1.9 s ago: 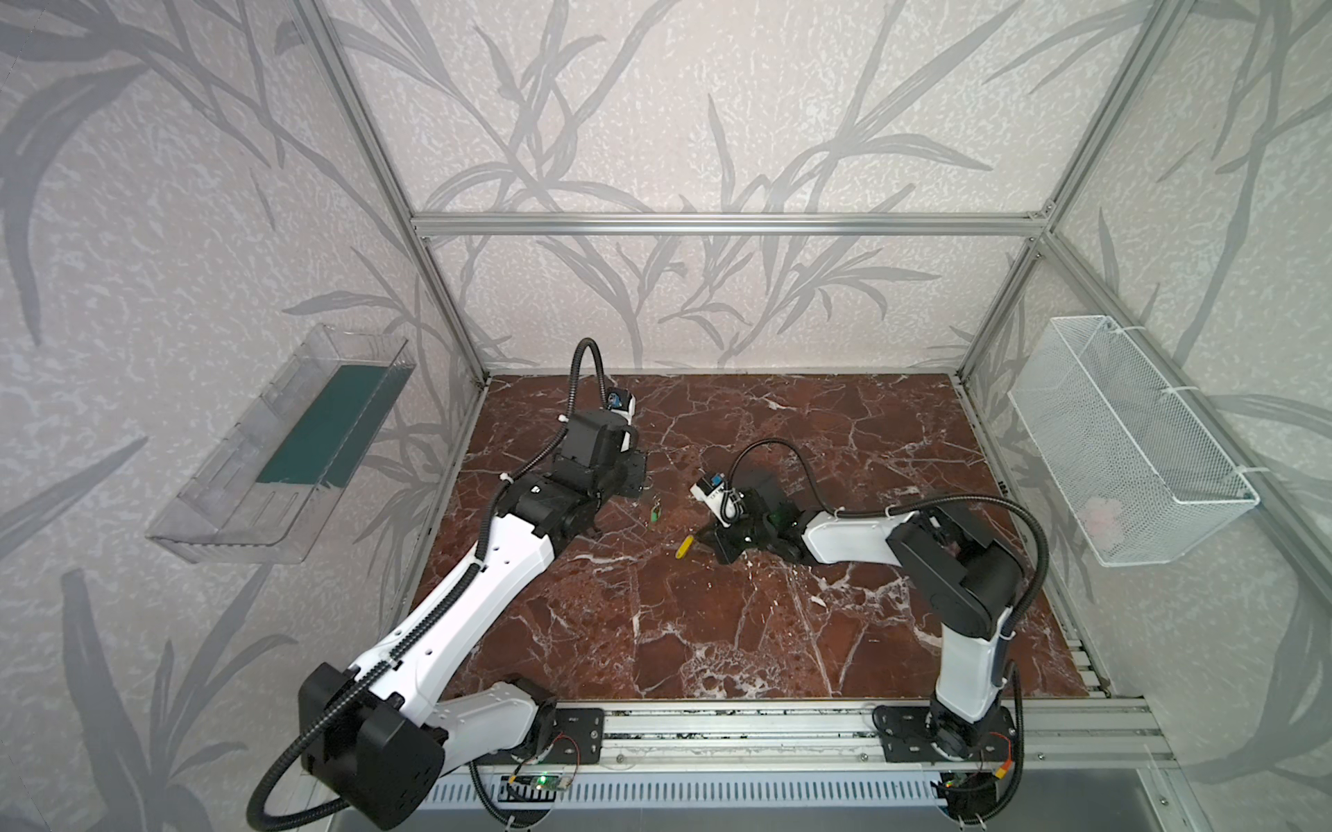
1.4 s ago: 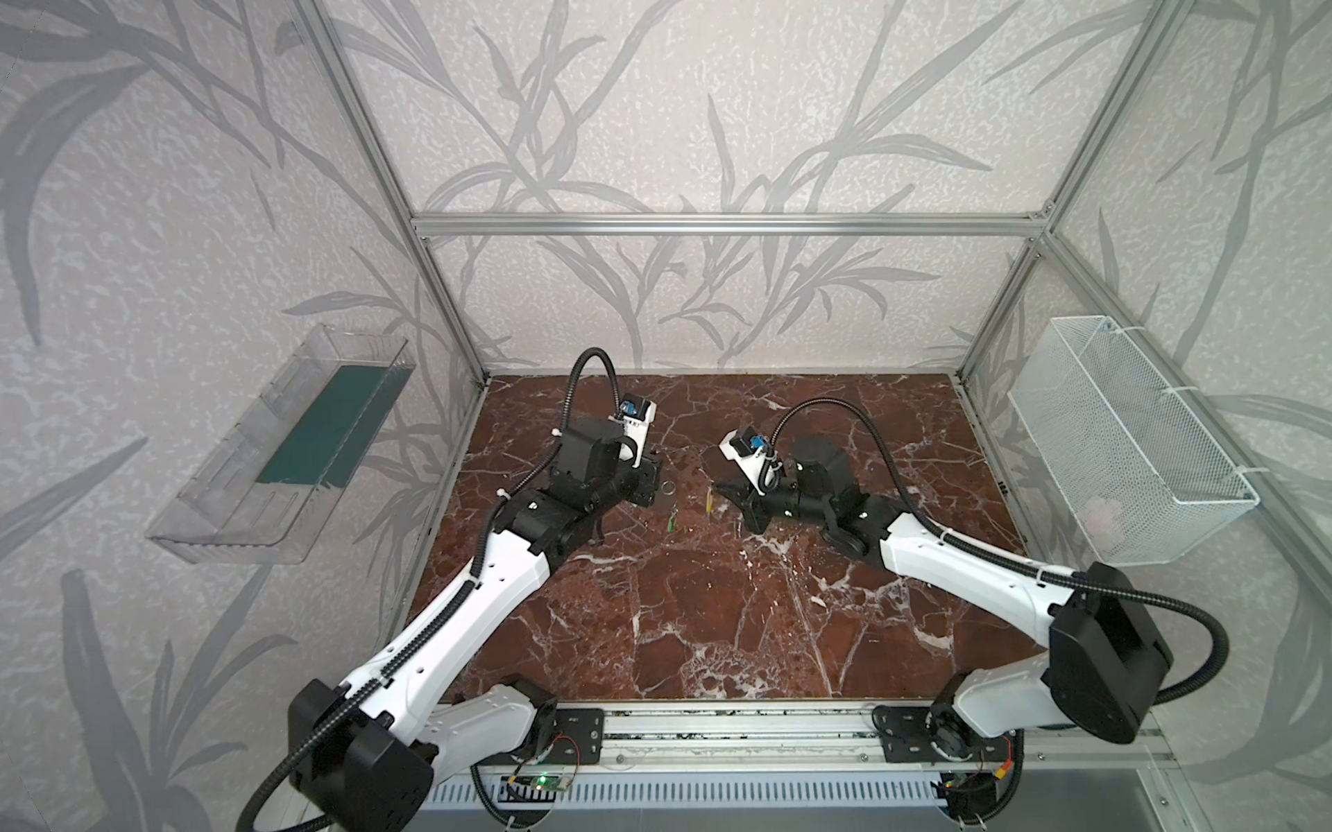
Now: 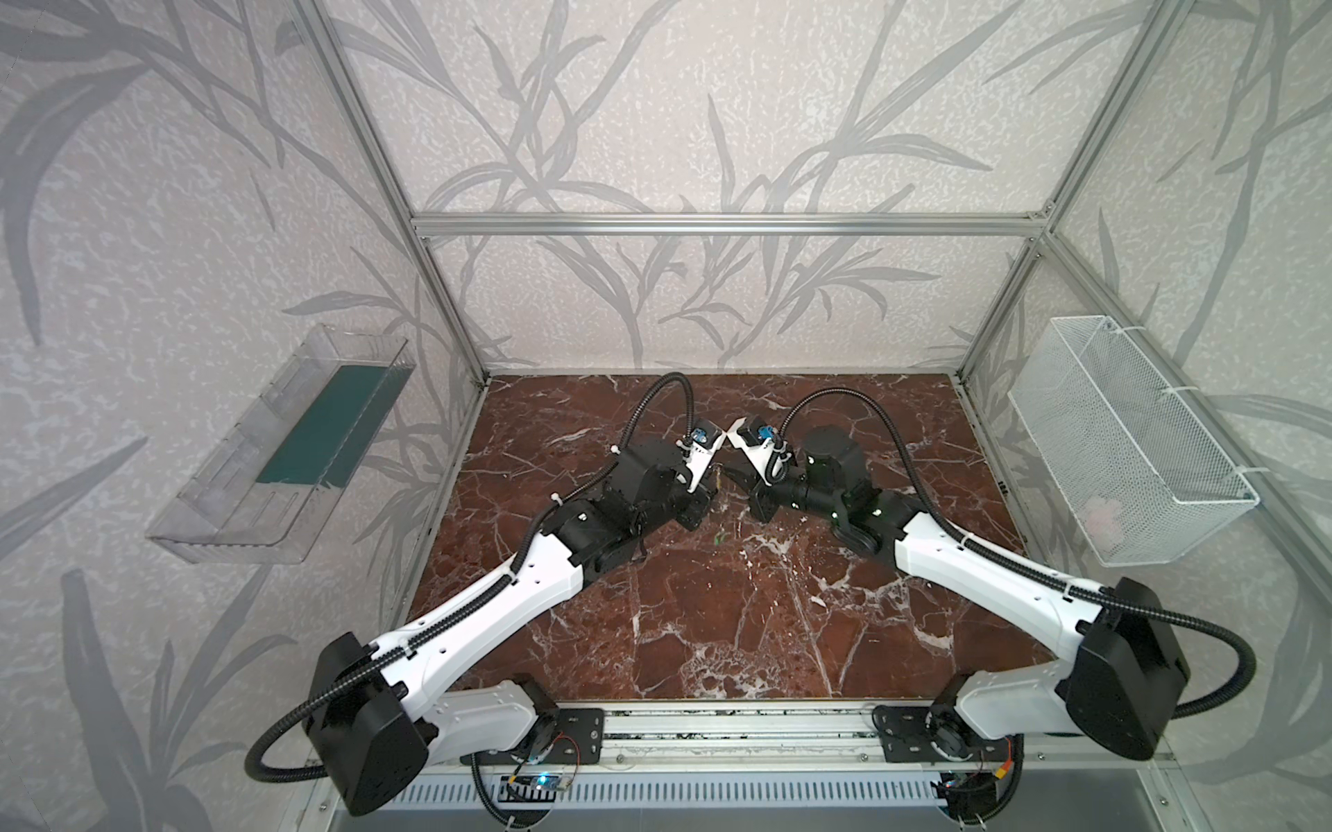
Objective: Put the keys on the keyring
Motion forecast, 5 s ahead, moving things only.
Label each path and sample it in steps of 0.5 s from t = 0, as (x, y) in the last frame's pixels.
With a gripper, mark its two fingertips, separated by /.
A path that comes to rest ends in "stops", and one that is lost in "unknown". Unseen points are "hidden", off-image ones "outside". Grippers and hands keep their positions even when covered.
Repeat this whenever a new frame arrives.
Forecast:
key with yellow tag: (724, 495) (723, 487) (721, 479) (723, 472) (735, 470) stops
metal keyring holder with green tag: (718, 520) (717, 517) (717, 514) (719, 511) (733, 505) (743, 499) (744, 500) (732, 490) stops
robot's left gripper: (713, 472)/(713, 472) (716, 470)/(716, 470) (717, 471)/(718, 471) (716, 473)/(716, 473) (725, 468)/(725, 468) (736, 458)/(736, 458) stops
robot's right gripper: (723, 466)/(723, 466) (725, 462)/(725, 462) (729, 460)/(729, 460) (727, 462)/(727, 462) (733, 461)/(733, 461) (746, 454)/(754, 446) (759, 461)/(764, 447) (747, 465)/(749, 451) stops

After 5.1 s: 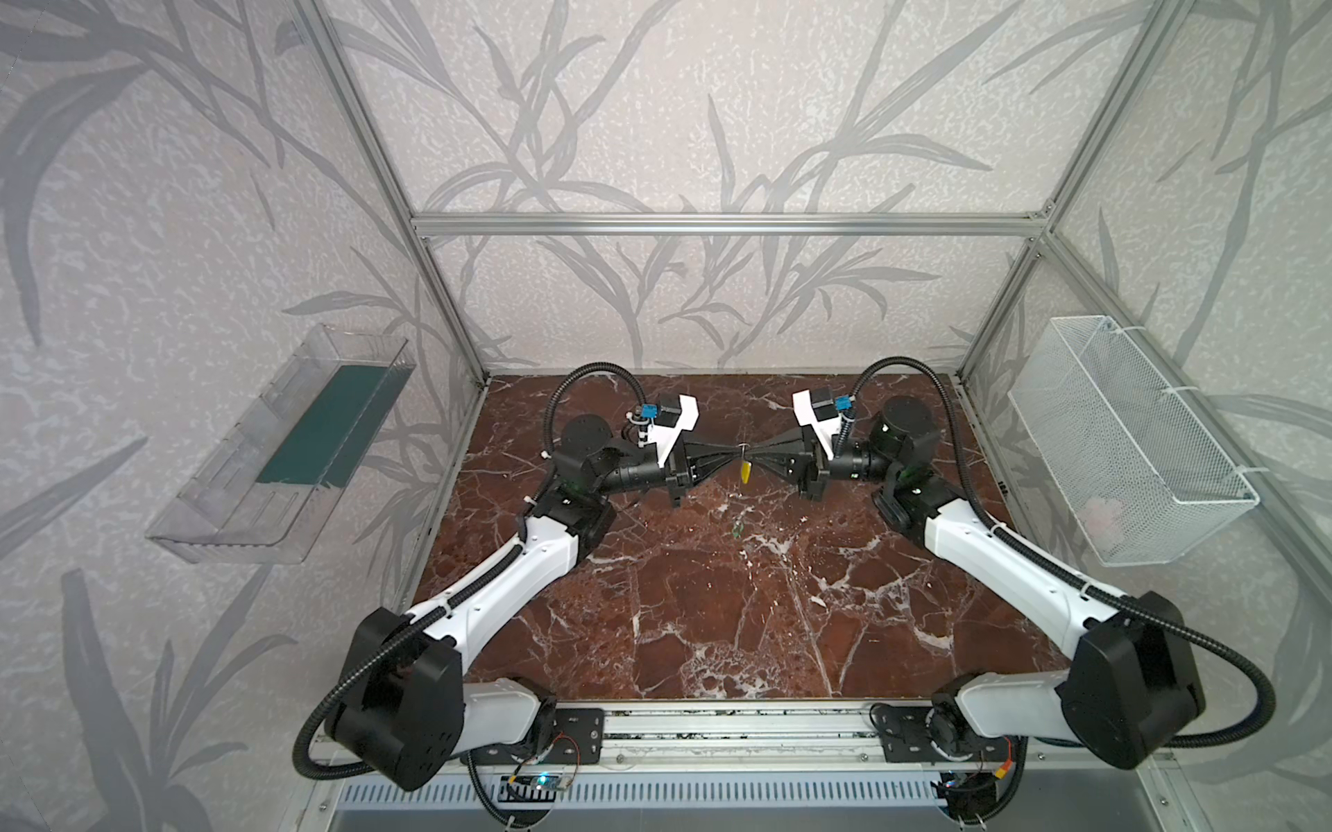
metal keyring holder with green tag: (739, 491) (736, 492) (735, 501) (735, 515) (737, 519) (740, 519) (741, 517) (743, 514) (741, 504) (740, 493) (739, 487)
robot's left gripper: (739, 454)/(739, 454) (727, 452)/(730, 459) (731, 465)/(735, 473) (735, 475)/(738, 483) (738, 478)/(741, 486) (741, 480)/(743, 485) (745, 483)/(745, 484) (747, 473)/(747, 473) (741, 466)/(741, 466) (733, 440)/(733, 440) (737, 440)/(737, 441)
robot's right gripper: (746, 454)/(746, 454) (745, 453)/(745, 453) (742, 475)/(743, 475) (746, 480)/(746, 480) (746, 484)/(746, 484) (745, 487)/(745, 487) (747, 485)/(747, 485) (749, 474)/(749, 474) (760, 468)/(766, 453) (751, 456)/(759, 442) (743, 454)/(748, 445)

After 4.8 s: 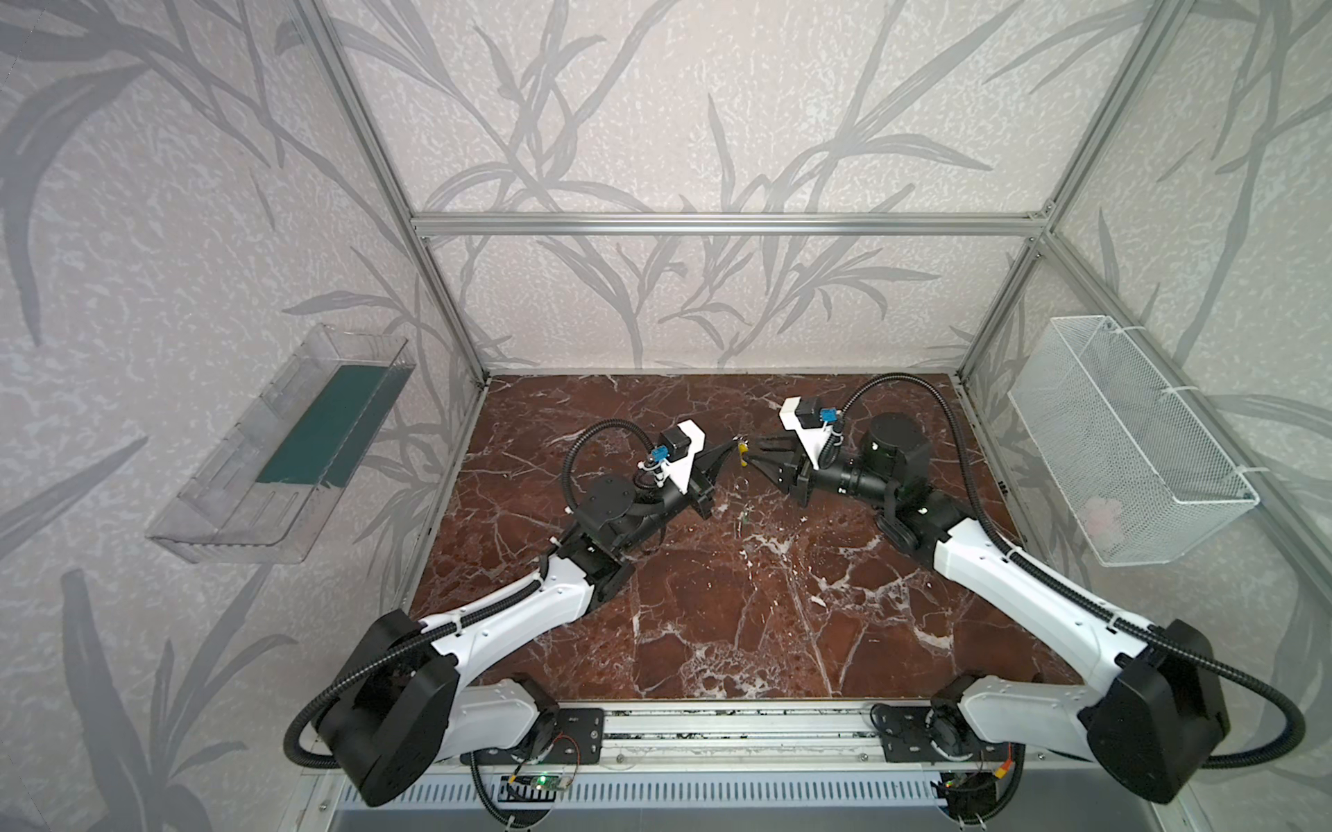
key with yellow tag: (743, 447) (747, 445) (743, 447) (743, 468) (753, 473) (762, 485) (761, 485) (758, 484) (758, 483) (759, 482) (741, 488)
metal keyring holder with green tag: (739, 487) (739, 487) (735, 487) (717, 501) (736, 503) (758, 510) (751, 510) (744, 512) (748, 505) (743, 515) (730, 520)
robot's left gripper: (736, 442)/(736, 442) (738, 442)/(739, 442) (738, 443)/(738, 443) (740, 446)/(740, 446) (745, 454)/(746, 454) (753, 468)/(753, 468) (753, 467)/(753, 468) (753, 468)/(753, 468) (754, 467)/(754, 467) (715, 455)/(724, 466) (719, 469)/(726, 479)
robot's right gripper: (744, 454)/(750, 441) (745, 451)/(745, 450) (743, 461)/(743, 461) (743, 477)/(746, 467) (764, 460)/(770, 444) (759, 467)/(760, 461) (759, 471)/(759, 467) (759, 471)/(759, 468) (759, 470)/(759, 470) (761, 465)/(761, 465) (745, 484)/(746, 484)

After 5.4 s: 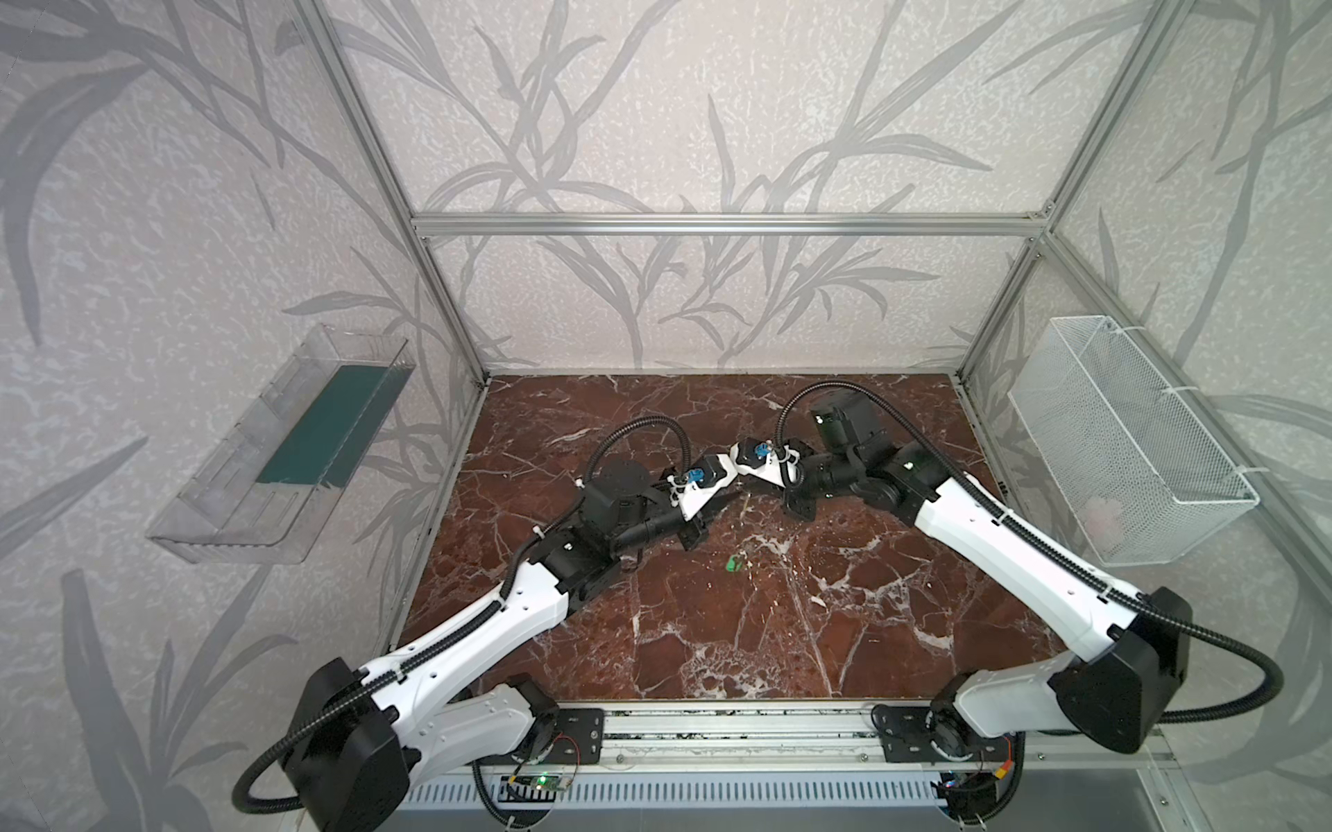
key with yellow tag: (743, 493) (743, 493) (743, 495) (743, 499) (743, 501) (730, 483) (726, 464) stops
metal keyring holder with green tag: (735, 526) (735, 525) (736, 525) (737, 526) (737, 528) (730, 517) (723, 503) stops
robot's left gripper: (737, 483)/(742, 494) (740, 484)/(745, 494) (733, 473)/(739, 483) (735, 481)/(739, 489) (739, 490)/(739, 490) (728, 477)/(728, 477) (719, 452)/(719, 452) stops
robot's right gripper: (744, 487)/(744, 487) (742, 488)/(742, 488) (741, 487)/(741, 487) (741, 489)/(741, 489) (741, 490)/(741, 490) (746, 486)/(747, 478) (742, 465)/(748, 451) (731, 467)/(736, 452) (729, 467)/(731, 460) (730, 463)/(730, 463) (728, 475)/(728, 474)

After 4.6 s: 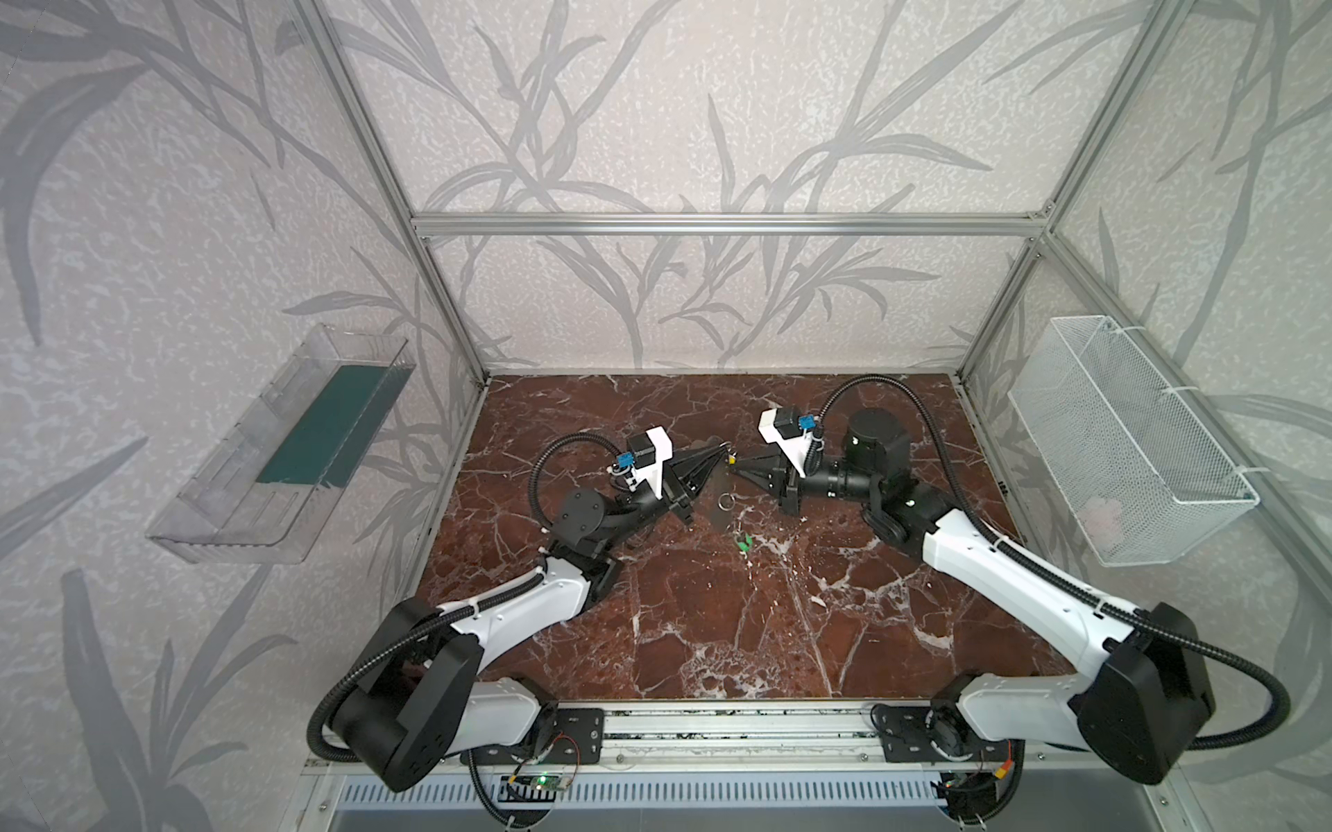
key with yellow tag: (730, 456) (732, 464) (733, 473) (737, 478) (740, 481) (743, 481) (745, 477) (743, 473) (736, 471) (735, 477) (735, 484)

